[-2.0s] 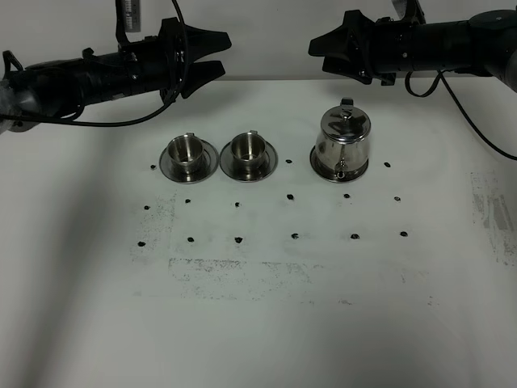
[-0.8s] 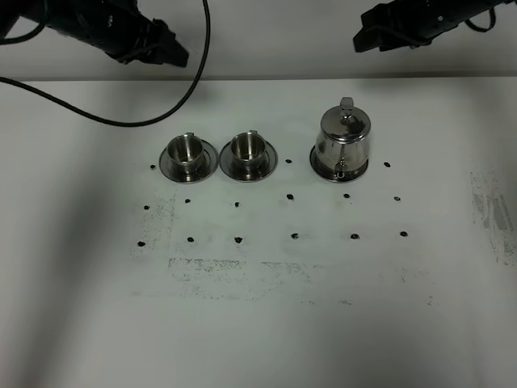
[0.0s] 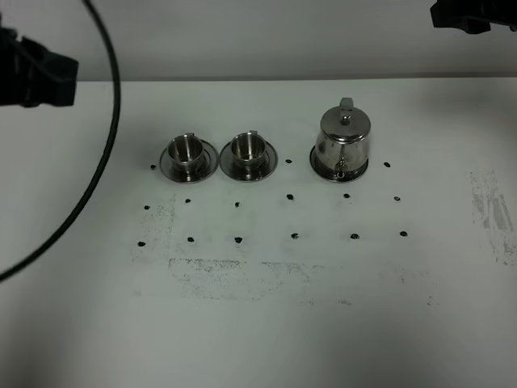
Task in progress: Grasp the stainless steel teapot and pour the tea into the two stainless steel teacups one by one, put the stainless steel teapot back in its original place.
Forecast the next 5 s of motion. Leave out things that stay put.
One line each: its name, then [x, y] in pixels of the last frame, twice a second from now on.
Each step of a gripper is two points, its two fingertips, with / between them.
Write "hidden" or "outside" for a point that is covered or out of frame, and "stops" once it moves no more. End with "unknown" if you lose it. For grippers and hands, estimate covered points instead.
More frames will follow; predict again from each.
right gripper: [434, 18]/[473, 30] [379, 52]/[413, 62] [356, 47]/[391, 57] [333, 50]/[368, 57] [330, 51]/[366, 59] [325, 61]/[360, 71] [311, 60]/[344, 70] [303, 80]/[333, 89] [307, 95]/[336, 101] [344, 104]/[377, 104] [344, 84]/[378, 89]

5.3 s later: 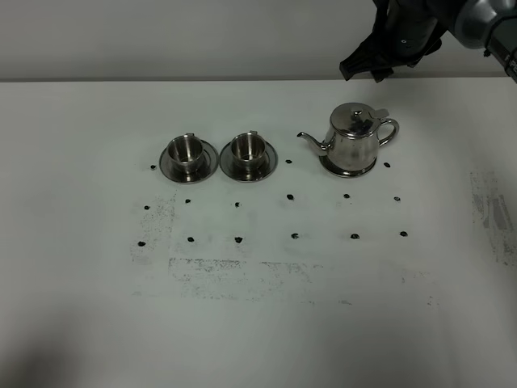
right gripper: [344, 72]/[379, 79] [363, 82]/[394, 90] [360, 100]/[387, 109] [363, 125]/[391, 134] [371, 137]/[399, 146] [366, 143]/[387, 155] [360, 134]/[386, 148] [332, 127]/[361, 146] [318, 125]/[350, 146] [318, 132]/[351, 150] [323, 143]/[355, 158]

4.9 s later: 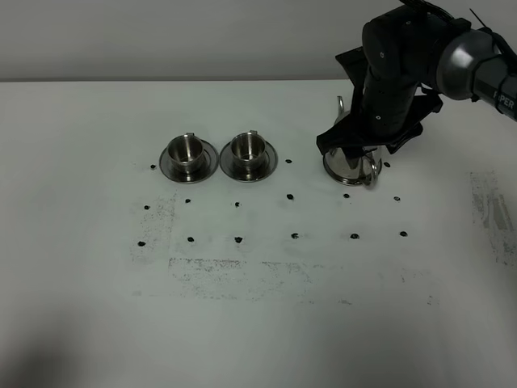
stainless steel teapot: [355, 145] [355, 145] [351, 140] [346, 123] [340, 102] [302, 91] [254, 83] [205, 75] [220, 76] [220, 78] [226, 78]
round steel teapot saucer: [353, 163] [353, 163] [349, 158] [345, 155] [341, 155] stops
right gripper: [322, 145]/[353, 159] [322, 146]/[353, 161] [347, 153]/[361, 157] [354, 142]/[362, 142] [352, 126]/[360, 125] [320, 109]/[327, 107] [280, 92]/[285, 88] [239, 75]/[242, 69] [251, 71]/[254, 65] [252, 69]/[254, 63] [256, 65]/[259, 59]

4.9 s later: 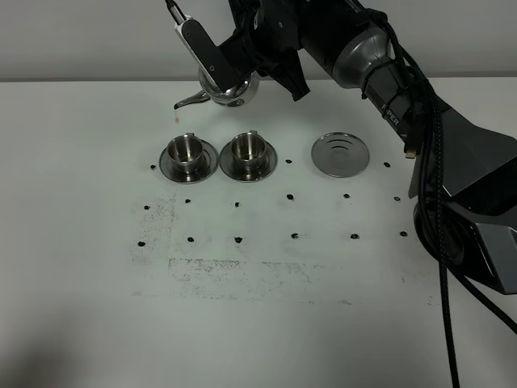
stainless steel teapot: [225, 78] [229, 82] [231, 88] [233, 94] [229, 96] [228, 94] [231, 92] [231, 91] [230, 90] [233, 96] [230, 101]
right gripper: [255, 65]/[258, 59] [259, 68]/[261, 62] [261, 73]/[264, 67] [262, 78]/[264, 72] [257, 79]/[259, 73] [254, 75]/[257, 69] [256, 71]/[258, 65] [255, 69]/[258, 64] [255, 68]/[257, 62] [260, 79]/[263, 74] [262, 89]/[265, 84]

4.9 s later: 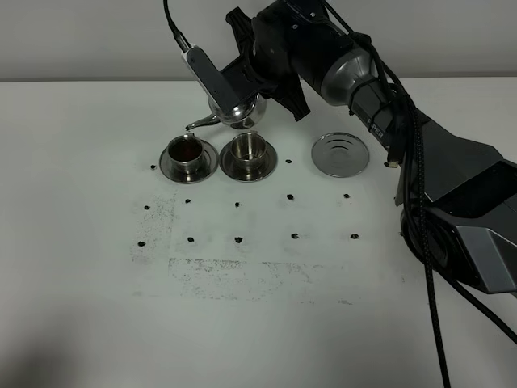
stainless steel teapot: [234, 102] [217, 99] [178, 163] [190, 174] [200, 187] [272, 96] [294, 99] [295, 97] [295, 98] [295, 100] [293, 95]
right gripper: [265, 90]/[267, 84] [253, 88]/[256, 83] [212, 189]/[217, 183] [216, 210]/[221, 205] [226, 218]/[233, 214] [308, 108]/[312, 102] [326, 91]/[330, 86] [328, 86]/[330, 80] [326, 84]/[328, 79] [323, 83]/[326, 78] [319, 76]/[322, 71]

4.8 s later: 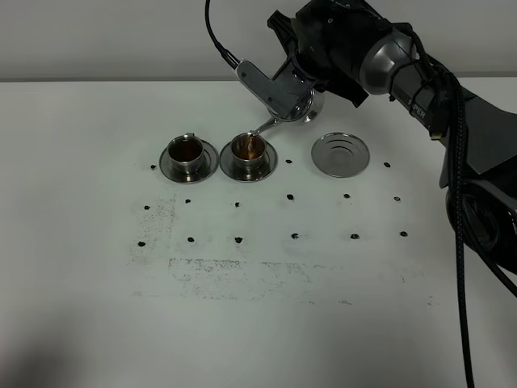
stainless steel teapot: [292, 97] [294, 92] [296, 89] [296, 89] [295, 89] [293, 94] [296, 92] [281, 118] [277, 161] [278, 186] [321, 147]
right gripper: [319, 78]/[322, 73] [320, 72]/[322, 66] [320, 68]/[323, 62] [320, 68]/[323, 62] [319, 68]/[321, 63] [320, 75]/[322, 70] [328, 78]/[331, 73] [319, 115]/[323, 109] [304, 190]/[310, 185] [296, 221]/[304, 217] [336, 180]/[344, 177]

